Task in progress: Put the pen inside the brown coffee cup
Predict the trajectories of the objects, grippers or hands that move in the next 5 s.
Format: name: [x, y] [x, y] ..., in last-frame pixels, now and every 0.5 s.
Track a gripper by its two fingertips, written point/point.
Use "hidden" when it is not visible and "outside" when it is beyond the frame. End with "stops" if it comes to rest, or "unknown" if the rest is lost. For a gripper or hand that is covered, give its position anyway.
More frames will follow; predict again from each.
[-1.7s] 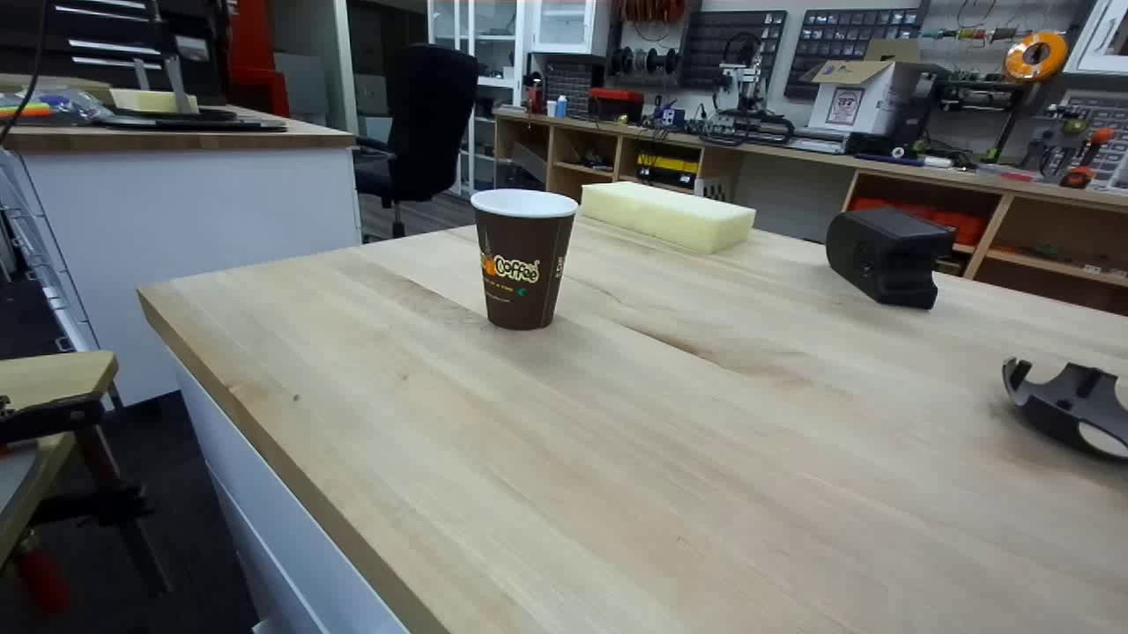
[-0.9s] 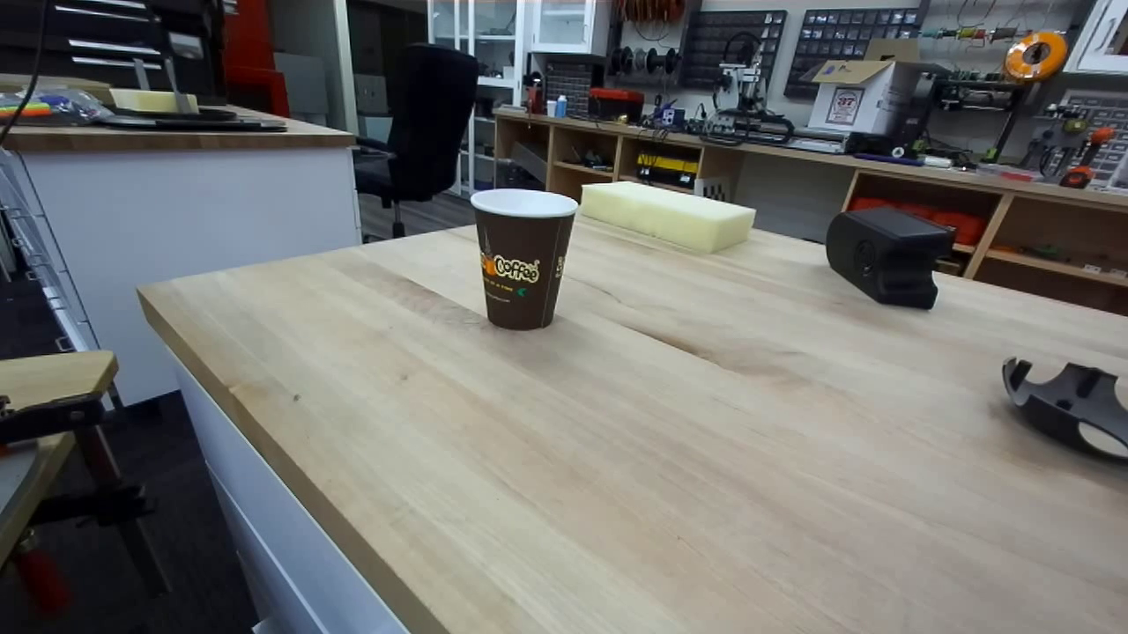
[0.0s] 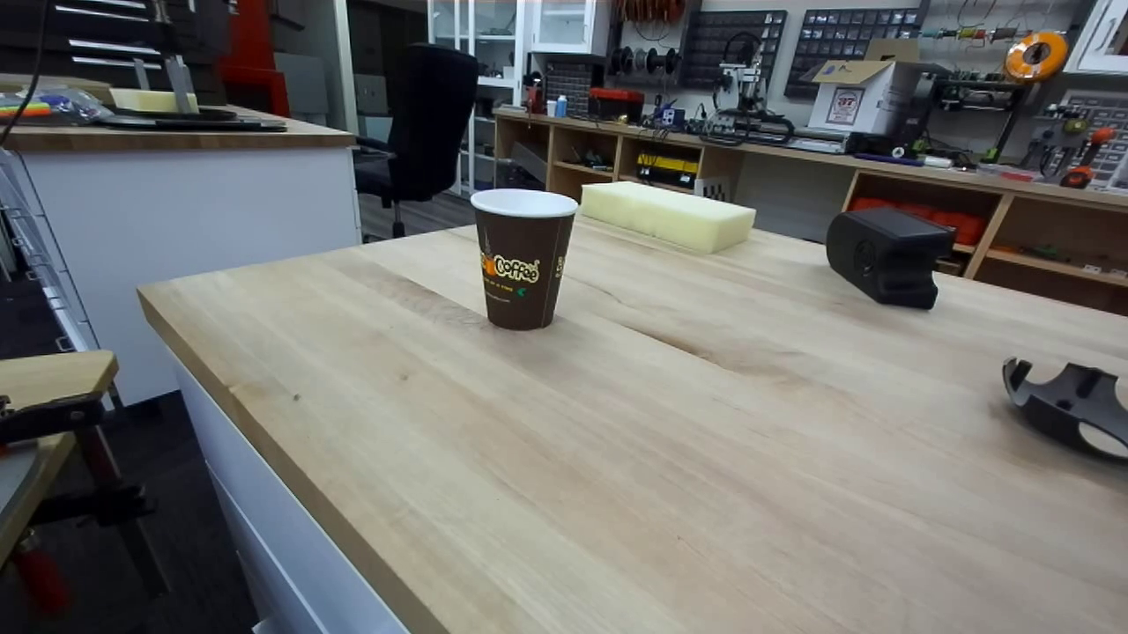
black robot gripper: outside [381, 51]/[483, 21] [394, 79]/[498, 54] [441, 125]/[538, 107] [454, 165]/[552, 151] [422, 202]/[535, 192] [416, 221]/[535, 215] [432, 224]/[551, 221] [442, 234]/[562, 232] [457, 236]/[570, 236] [478, 261]/[567, 264]

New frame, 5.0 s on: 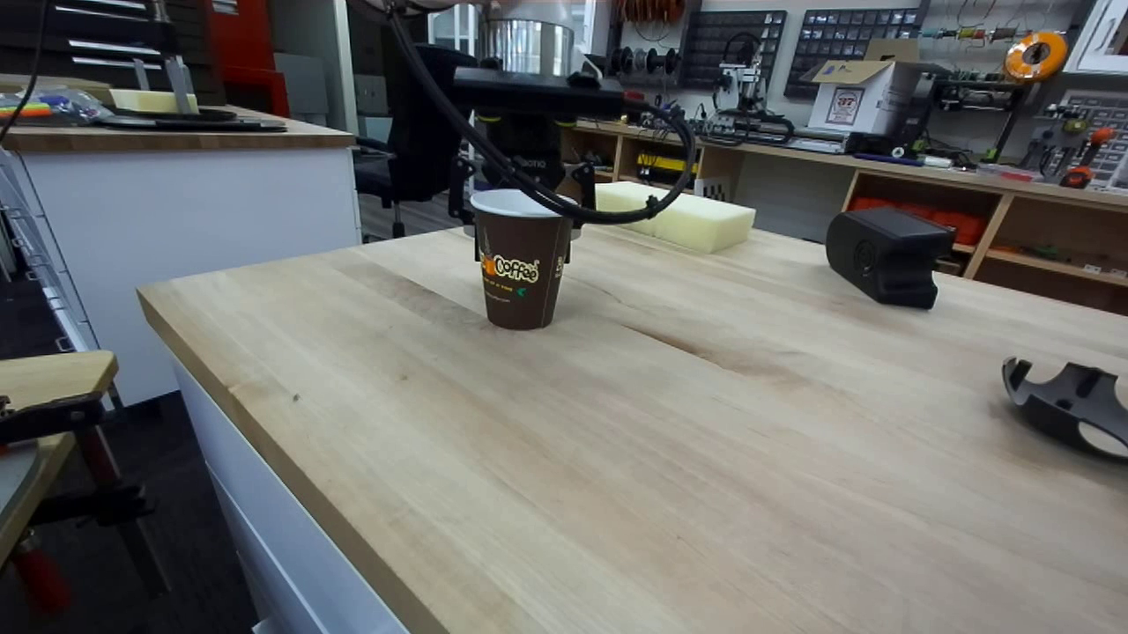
gray pen: hidden hidden hidden hidden hidden hidden [471, 143] [452, 120] [439, 107] [440, 113] [444, 123]
black robot gripper: [478, 261]/[567, 264] [511, 274]/[538, 276] [505, 264]/[523, 266] [497, 251]/[510, 253] [499, 211]/[511, 213] [484, 186]/[498, 187] [469, 161]/[485, 162] [445, 130]/[462, 130] [433, 117]/[451, 117] [433, 122]/[452, 122] [435, 130]/[455, 130]

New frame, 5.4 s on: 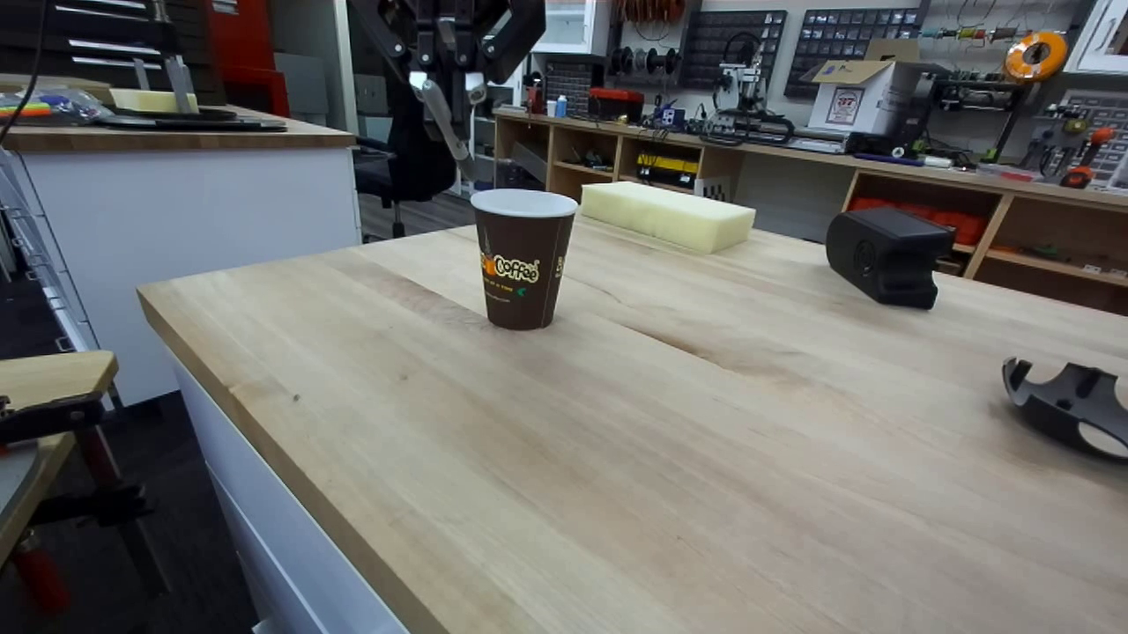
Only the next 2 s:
gray pen: [448, 130] [469, 172] [489, 211] [499, 231] [499, 231]
black robot gripper: [437, 137]/[458, 137] [441, 142]/[473, 141] [438, 145]/[496, 142] [423, 119]/[531, 107] [428, 72]/[546, 44]

